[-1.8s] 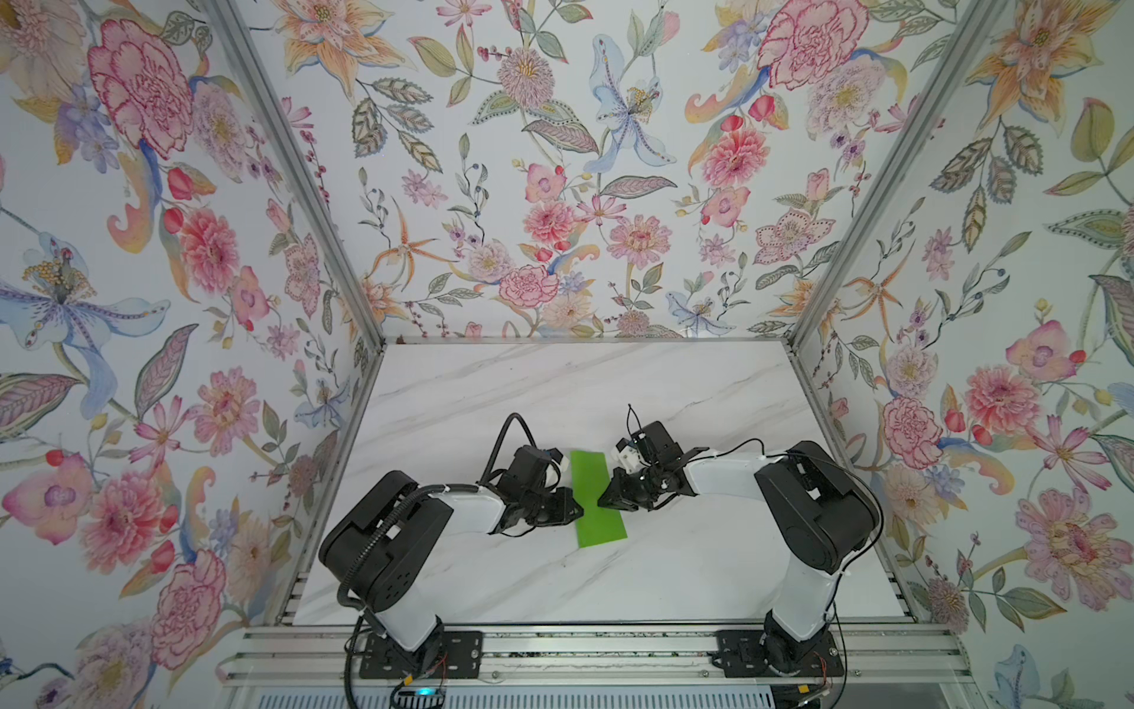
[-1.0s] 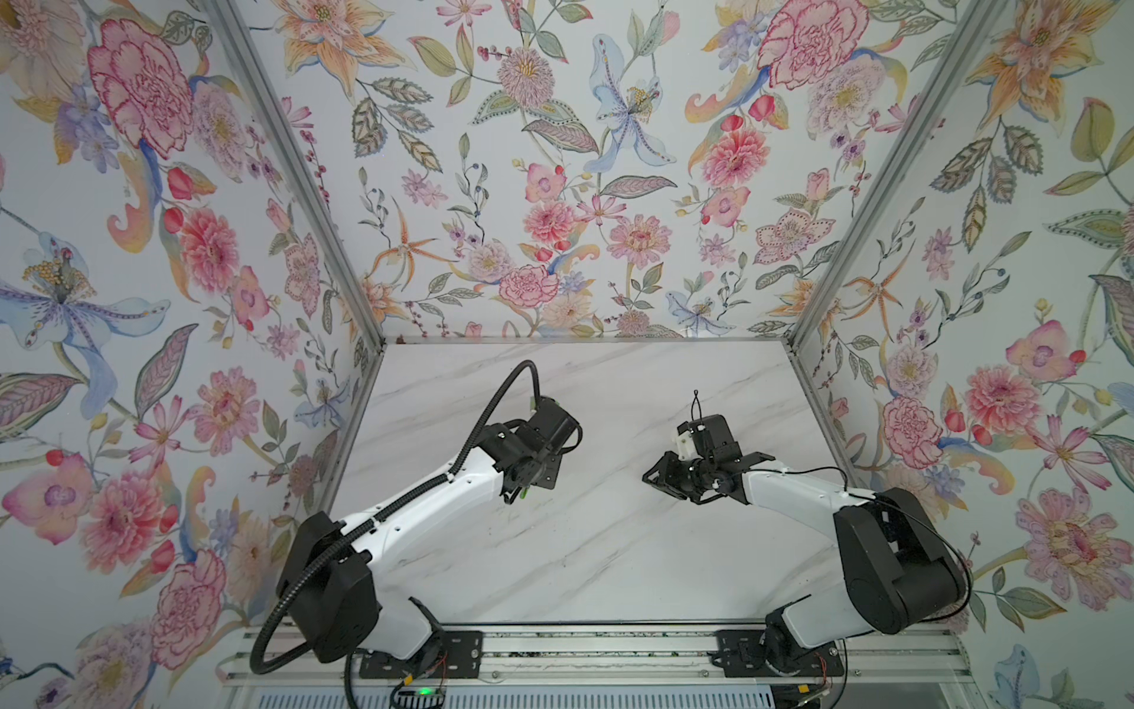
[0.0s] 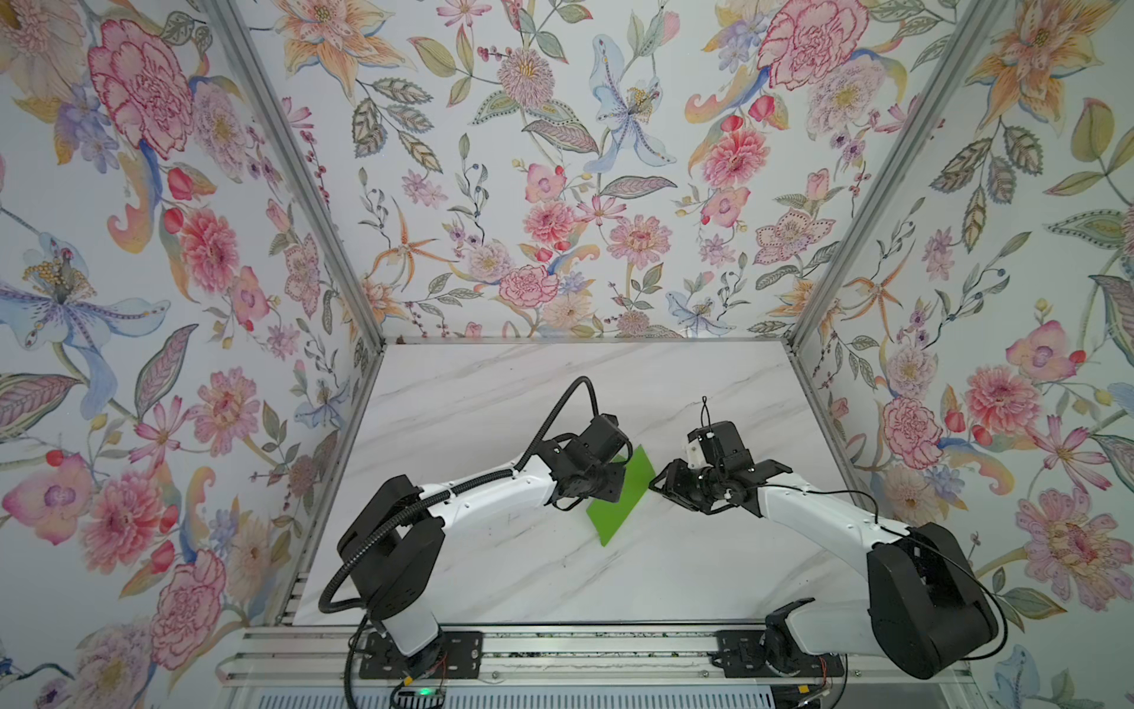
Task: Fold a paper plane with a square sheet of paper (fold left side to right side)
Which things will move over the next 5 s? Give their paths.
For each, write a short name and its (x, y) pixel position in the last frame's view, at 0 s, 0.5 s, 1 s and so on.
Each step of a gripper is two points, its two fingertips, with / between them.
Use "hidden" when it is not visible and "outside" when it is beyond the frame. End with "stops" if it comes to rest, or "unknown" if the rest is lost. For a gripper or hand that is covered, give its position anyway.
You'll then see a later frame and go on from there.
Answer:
green paper sheet: (618, 495) (617, 495) (608, 497) (591, 514) (586, 516) (583, 516) (584, 514) (585, 514) (580, 518) (577, 528) (576, 531)
robot's left gripper: (601, 478)/(622, 484) (593, 483)/(606, 487) (584, 517)/(594, 519) (570, 514)/(590, 516) (564, 510)/(572, 510) (566, 510)/(570, 510) (567, 511)/(570, 511) (567, 511)/(570, 511) (542, 499)/(556, 499) (558, 500)/(560, 500) (565, 514)/(565, 514)
robot's right gripper: (650, 485)/(662, 493) (640, 497)/(655, 507) (617, 467)/(630, 473) (581, 486)/(594, 485) (591, 490)/(606, 484) (585, 561)/(595, 538) (573, 573)/(580, 550) (574, 556)/(575, 554) (576, 556)/(576, 556) (556, 571)/(556, 571) (560, 559)/(560, 559)

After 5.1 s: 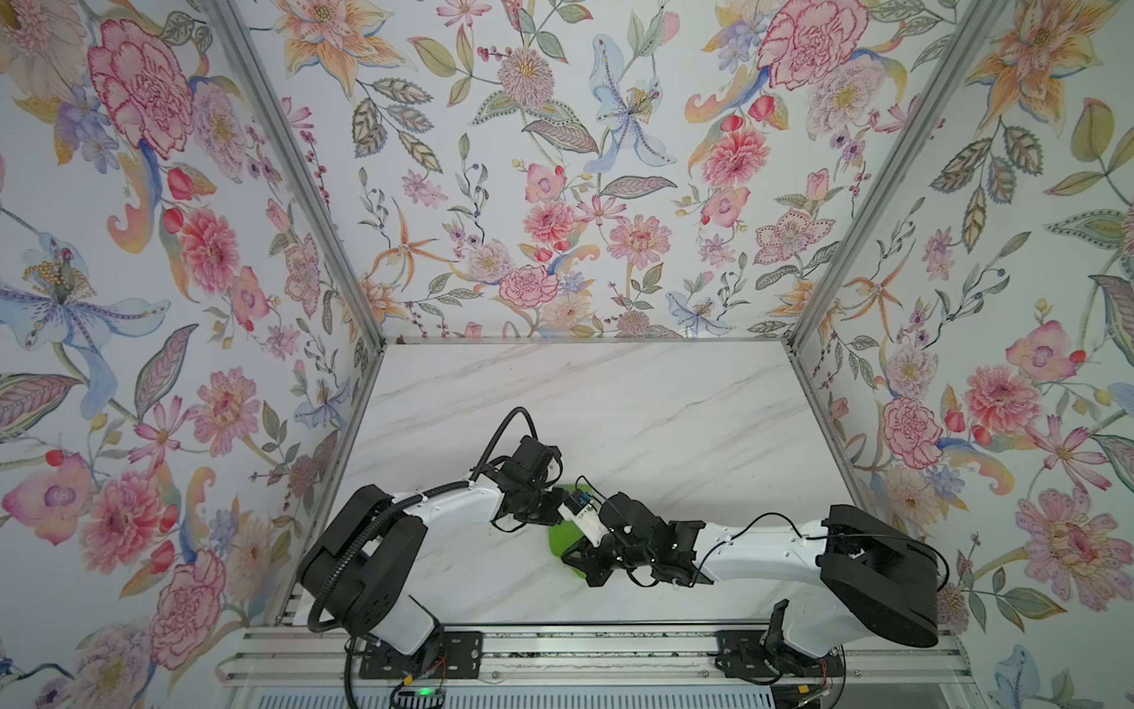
robot's left gripper: (565, 515)/(565, 515) (569, 519)/(569, 519) (571, 517)/(572, 517) (572, 517)/(572, 517) (572, 517)/(572, 517) (572, 517)/(572, 517) (572, 517)/(573, 517) (570, 511)/(572, 512) (584, 501)/(585, 501) (581, 512)/(582, 512) (582, 512)/(582, 513)
robot's right gripper: (563, 558)/(563, 558) (578, 544)/(578, 544) (593, 534)/(593, 534) (599, 532)/(599, 532) (602, 538)/(603, 538) (601, 533)/(601, 533) (601, 532)/(601, 532) (597, 535)/(597, 535) (583, 534)/(583, 534) stops

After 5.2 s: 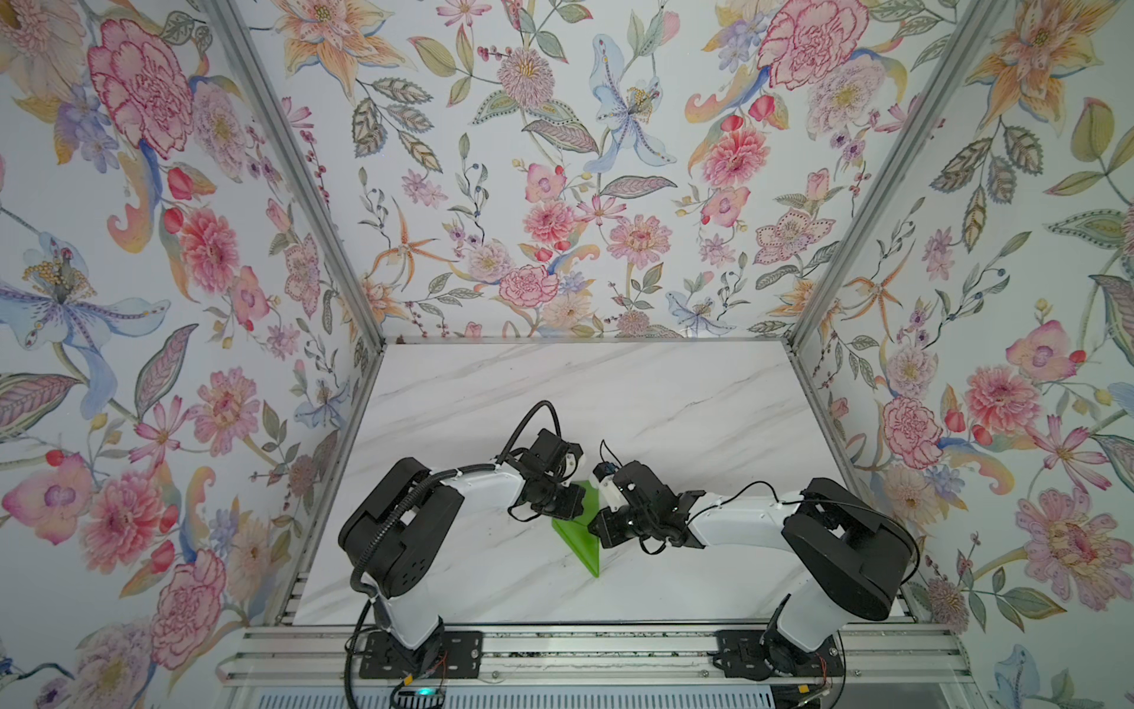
robot's left gripper: (582, 512)/(582, 513) (581, 513)/(581, 513) (574, 494)/(576, 494) (581, 530)/(582, 531) (578, 539)/(578, 539) (583, 538)/(583, 538) (596, 532)/(596, 532) stops

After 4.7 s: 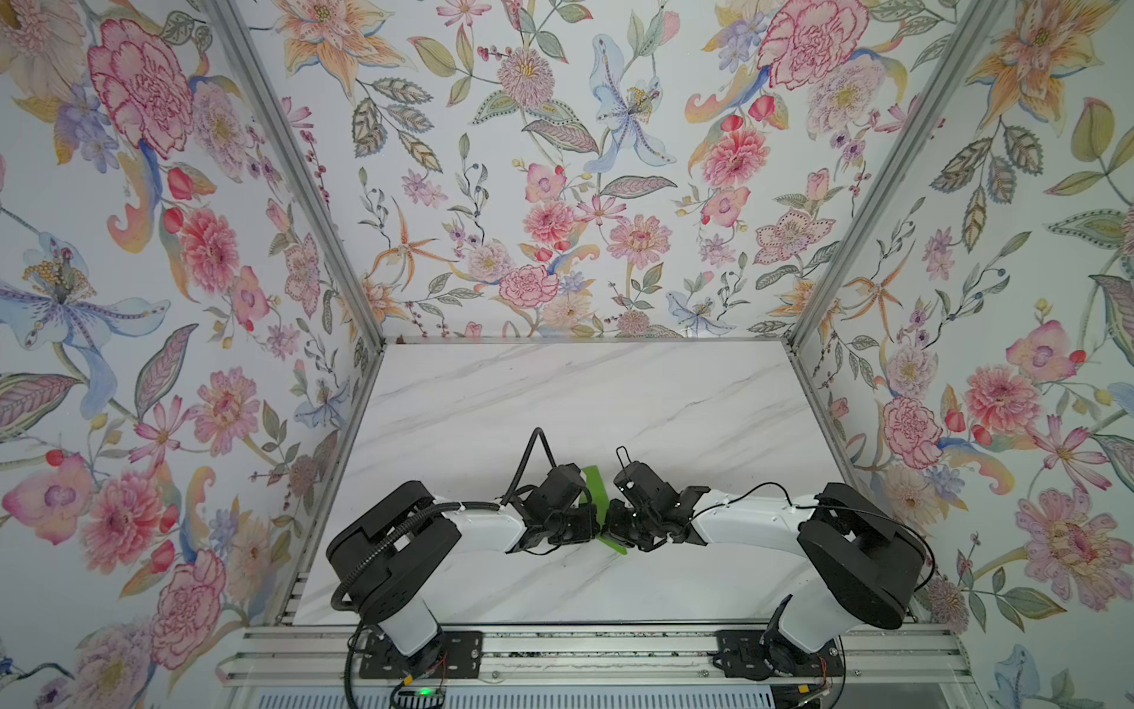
robot's left gripper: (598, 530)/(599, 530) (598, 530)/(599, 530) (598, 530)/(599, 530) (598, 530)/(599, 530) (598, 530)/(598, 530) (597, 517)/(603, 519) (592, 531)/(594, 532) (577, 530)/(577, 530) (542, 513)/(542, 513) (581, 507)/(582, 507) (575, 520)/(575, 520)
robot's right gripper: (602, 533)/(602, 533) (600, 536)/(600, 536) (612, 548)/(612, 548) (635, 561)/(635, 561) (607, 542)/(608, 542) stops

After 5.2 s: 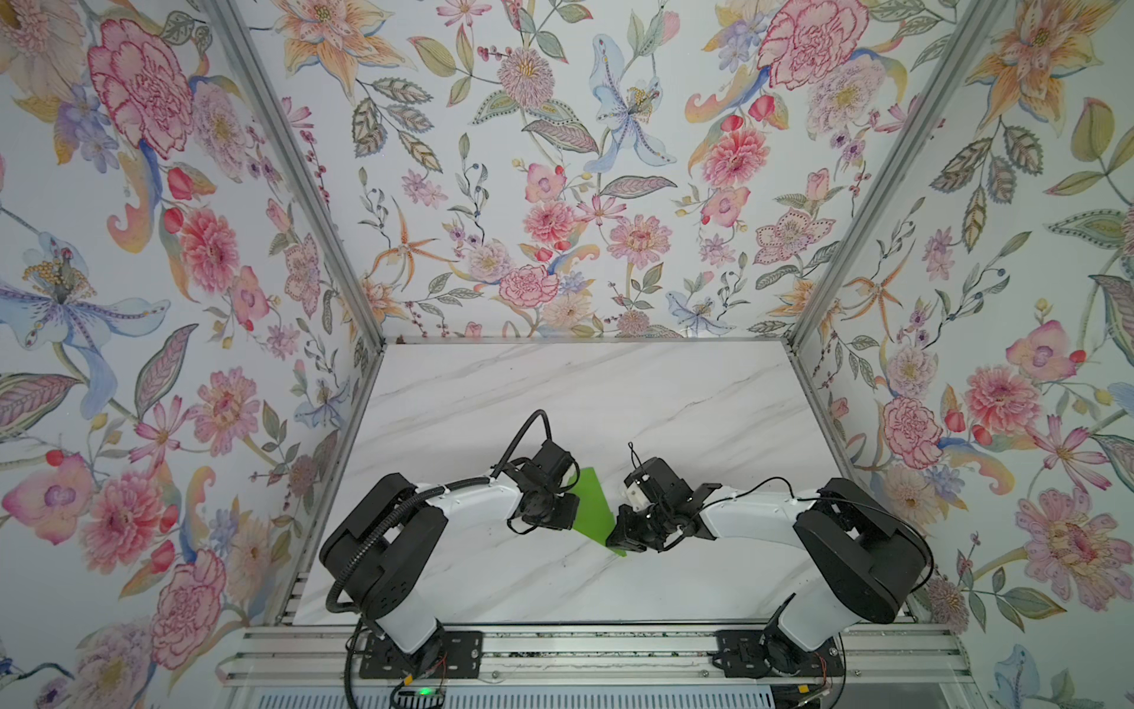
robot's left gripper: (568, 520)/(568, 520) (543, 509)/(550, 510) (561, 511)/(578, 511) (570, 514)/(589, 514) (574, 520)/(591, 519) (582, 523)/(583, 523) stops

